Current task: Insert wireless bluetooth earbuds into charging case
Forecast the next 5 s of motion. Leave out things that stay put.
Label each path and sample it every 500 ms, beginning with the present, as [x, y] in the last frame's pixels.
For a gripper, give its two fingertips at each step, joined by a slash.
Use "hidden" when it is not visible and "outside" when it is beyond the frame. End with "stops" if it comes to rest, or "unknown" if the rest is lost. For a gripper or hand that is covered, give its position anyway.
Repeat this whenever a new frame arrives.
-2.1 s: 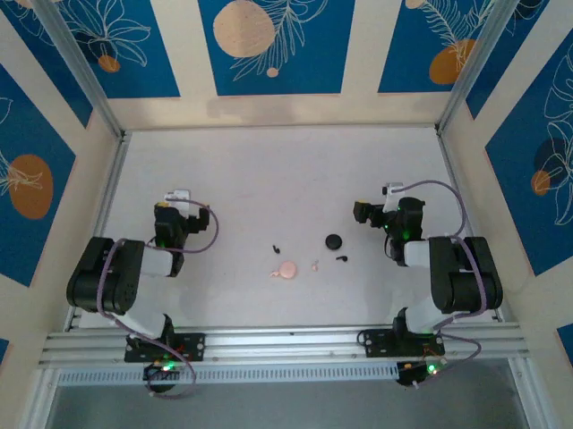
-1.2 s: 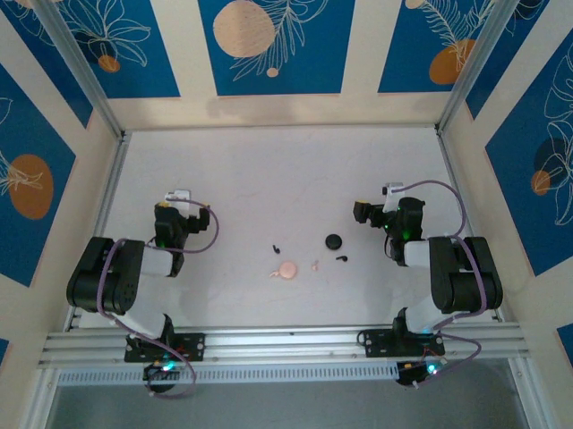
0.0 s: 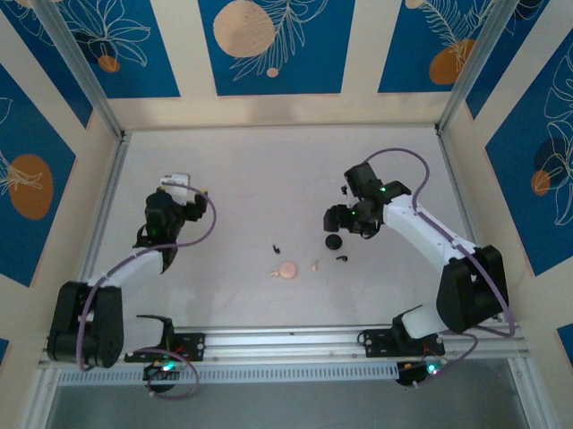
round black charging case: [333, 241] [333, 241] [333, 241] [326, 232] [319, 222] [305, 211] [297, 210] [295, 216] [296, 225] [300, 236] [300, 241]
robot's left gripper: [175, 187]/[201, 190] [200, 199]/[224, 203] [211, 205]/[234, 210] [224, 204]/[245, 211] [259, 205]/[272, 215] [287, 214]/[295, 229] [292, 210]/[300, 225] [294, 209]/[300, 219] [293, 219]/[296, 224] [296, 236]/[297, 241] [297, 241]/[297, 246]
robot's right gripper: [337, 223]/[361, 225] [330, 235]/[352, 236] [329, 237]/[348, 236] [334, 240]/[347, 239] [323, 215]/[335, 217] [309, 195]/[318, 199] [299, 198]/[307, 200] [298, 202]/[306, 203] [303, 201]/[319, 196] [317, 229]/[323, 212] [306, 241]/[306, 226]

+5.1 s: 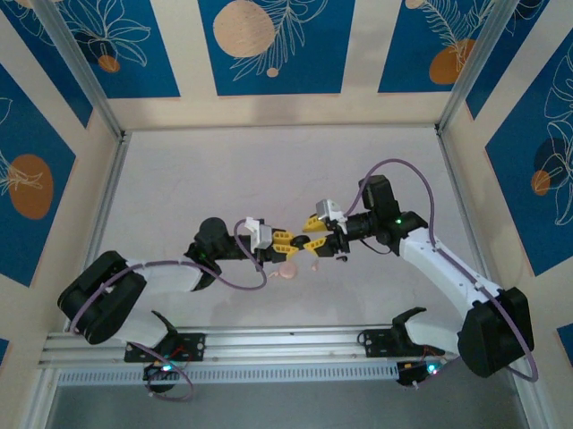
round black charging case: [300, 241] [299, 243] [295, 250] [288, 253] [286, 251] [290, 249] [293, 246] [293, 249] [292, 253] [288, 252] [286, 251]
robot's left gripper: [297, 241]/[297, 246] [295, 236]/[296, 246] [285, 235]/[288, 253] [284, 244]/[285, 259] [285, 247]/[285, 252] [289, 243]/[290, 247] [290, 244]/[290, 248] [286, 234]/[289, 254] [279, 241]/[281, 259] [281, 247]/[282, 262] [283, 251]/[283, 256]
robot's right gripper: [305, 241]/[306, 227] [305, 238]/[305, 232] [306, 244]/[306, 239] [296, 247]/[296, 242] [297, 247]/[296, 233] [306, 246]/[308, 229] [301, 245]/[301, 234] [301, 240]/[301, 236] [304, 246]/[304, 243] [297, 248]/[297, 245] [294, 250]/[294, 239]

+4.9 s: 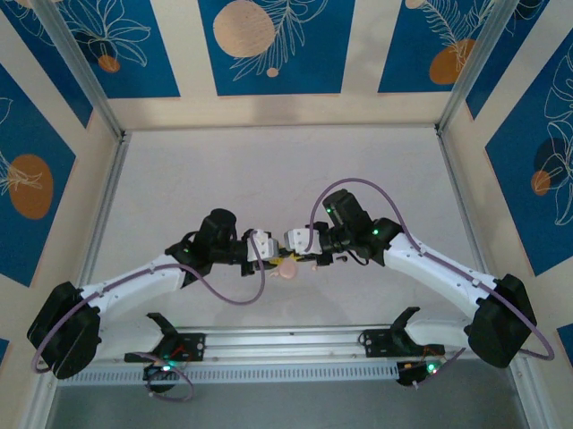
round black charging case: [286, 252] [286, 247] [281, 241] [272, 235] [262, 229] [250, 226] [238, 222] stops
black earbud: hidden hidden hidden hidden [276, 248] [276, 248] [276, 248] [277, 249] [281, 250] [294, 246] [312, 239]
robot's left gripper: [283, 251]/[283, 258] [284, 248]/[285, 254] [285, 249]/[286, 254] [273, 241]/[275, 245] [263, 233]/[265, 236] [240, 221]/[243, 224] [236, 226]/[239, 229] stops
robot's right gripper: [294, 247]/[294, 243] [296, 244]/[297, 229] [302, 228]/[306, 214] [315, 216]/[324, 208] [315, 223]/[327, 223] [282, 234]/[295, 233] [277, 244]/[288, 243] [278, 244]/[287, 243] [282, 247]/[289, 246] [300, 240]/[306, 239] [316, 226]/[328, 225]

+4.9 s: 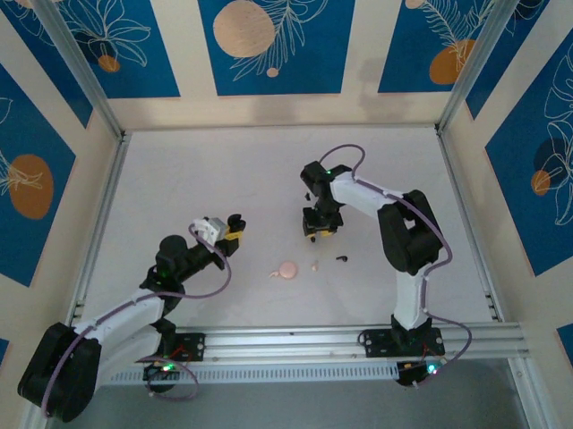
robot's right gripper: [316, 231]/[327, 230] [313, 222]/[324, 221] [311, 229]/[321, 228] [306, 230]/[316, 229] [306, 228]/[316, 227] [310, 232]/[320, 231] [308, 234]/[318, 232] [297, 242]/[306, 240] [298, 238]/[309, 237] [312, 245]/[325, 247] [304, 240]/[315, 241]

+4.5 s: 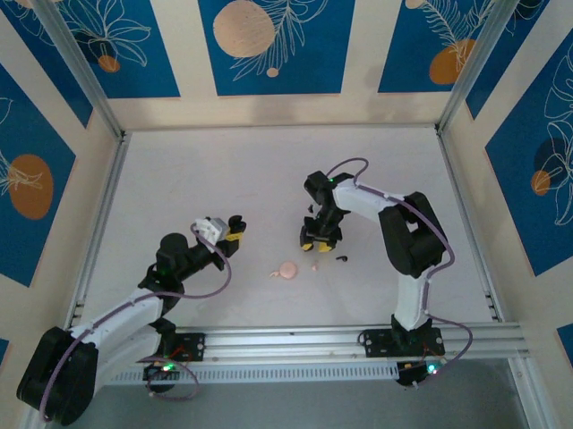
round black charging case: [236, 224] [237, 224] [237, 224] [237, 224] [237, 224] [239, 225] [260, 237] [276, 237] [284, 232] stops
robot's left gripper: [236, 229]/[239, 232] [236, 228]/[240, 230] [237, 227]/[240, 230] [237, 228]/[240, 231] [237, 229]/[240, 232] [238, 230]/[241, 233] [259, 243]/[262, 246] [280, 242]/[282, 246] [285, 236]/[287, 240] stops
robot's right gripper: [312, 245]/[325, 247] [304, 240]/[315, 241] [306, 238]/[318, 238] [306, 241]/[316, 240] [307, 242]/[314, 242] [309, 241]/[314, 241] [311, 231]/[316, 231] [313, 219]/[317, 218] [301, 216]/[306, 214] [293, 222]/[297, 219] [289, 222]/[293, 219]

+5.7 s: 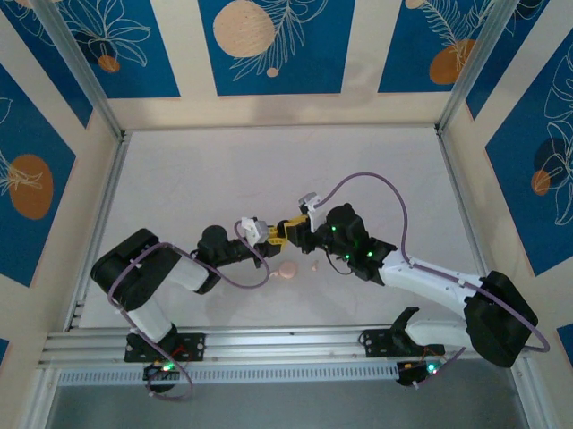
robot's right gripper: [291, 218]/[295, 216] [290, 216]/[295, 214] [288, 217]/[292, 215] [289, 217]/[293, 214] [286, 219]/[291, 216] [283, 223]/[290, 218] [280, 225]/[291, 218] [278, 222]/[291, 214] [279, 219]/[292, 210] [294, 211]/[303, 207] [327, 214]/[337, 216]

